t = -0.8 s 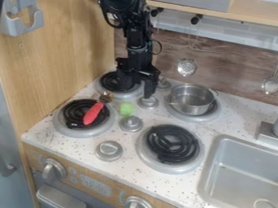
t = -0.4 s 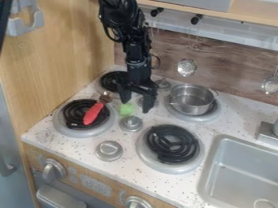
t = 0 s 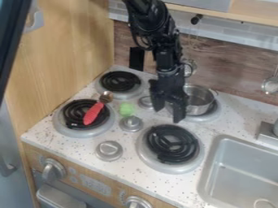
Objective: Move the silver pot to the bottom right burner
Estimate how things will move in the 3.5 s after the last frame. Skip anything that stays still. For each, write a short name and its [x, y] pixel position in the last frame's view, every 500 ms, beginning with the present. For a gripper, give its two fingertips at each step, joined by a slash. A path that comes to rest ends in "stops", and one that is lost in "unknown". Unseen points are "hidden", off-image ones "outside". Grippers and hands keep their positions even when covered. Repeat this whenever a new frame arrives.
silver pot: [192, 99] [192, 99] [192, 99] [191, 101] [188, 103] [180, 104] [167, 122] [163, 133]
black robot gripper: [158, 111]/[177, 122] [177, 109]/[196, 121] [196, 107]/[215, 120] [198, 112]/[208, 121] [198, 112]/[203, 119] [192, 112]/[197, 118] [179, 131]/[184, 137] [175, 145]/[179, 152]

